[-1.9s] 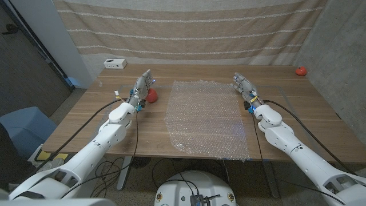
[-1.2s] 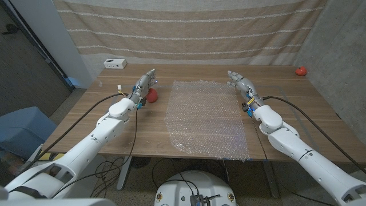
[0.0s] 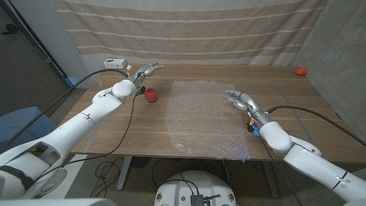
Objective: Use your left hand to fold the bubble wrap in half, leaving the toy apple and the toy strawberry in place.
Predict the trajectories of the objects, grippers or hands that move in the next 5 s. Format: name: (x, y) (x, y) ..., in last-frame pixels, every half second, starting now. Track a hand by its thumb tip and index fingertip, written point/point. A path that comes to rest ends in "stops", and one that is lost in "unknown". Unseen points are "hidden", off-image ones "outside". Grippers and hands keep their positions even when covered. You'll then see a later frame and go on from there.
left robot hand: (155, 70)/(164, 66) (164, 70)/(166, 64) (173, 70)/(169, 63) (178, 73)/(174, 65) (181, 76)/(177, 68) (183, 78)/(180, 71) (185, 81)/(182, 75) (183, 85)/(183, 78) (181, 89)/(183, 80) (182, 89)/(185, 82) (186, 85)/(189, 80)
right robot hand: (228, 99)/(226, 92) (225, 107)/(224, 99) (223, 114)/(221, 107) (222, 120)/(221, 114) (222, 128)/(222, 123) (223, 134)/(224, 130) (225, 140)/(225, 136) (226, 142)/(227, 137) (227, 143)/(228, 139) (228, 143)/(230, 139) (230, 141)/(232, 137)

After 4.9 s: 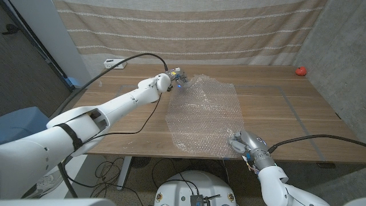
clear bubble wrap sheet: (206, 117) (209, 114) (213, 112) (213, 112) (214, 113) (215, 113) (216, 113) (219, 114) (221, 118) (223, 125) (225, 128)
left robot hand: (185, 86)/(188, 81) (191, 82)/(194, 78) (197, 80)/(200, 77) (201, 78)/(204, 76) (204, 79)/(208, 77) (207, 81)/(212, 79) (209, 81)/(214, 80) (210, 86)/(214, 87) (206, 94)/(210, 96) (203, 107)/(210, 104) (211, 117)/(217, 111)
right robot hand: (230, 141)/(232, 137) (230, 138)/(233, 135) (230, 136)/(233, 133) (231, 135)/(234, 132) (231, 135)/(234, 132) (232, 134)/(235, 132) (233, 134)/(237, 131) (235, 134)/(239, 131) (240, 133)/(244, 129) (249, 130)/(254, 126) (255, 125)/(260, 122)

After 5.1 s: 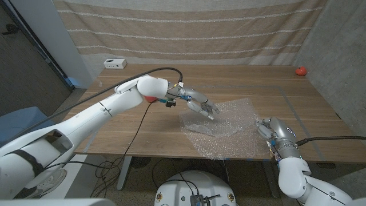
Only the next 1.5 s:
left robot hand: (213, 118)/(219, 112) (216, 110)/(223, 103) (211, 93)/(217, 84) (200, 78)/(204, 71)
right robot hand: (256, 124)/(261, 121) (259, 116)/(260, 112) (257, 107)/(258, 100) (255, 94)/(257, 89)

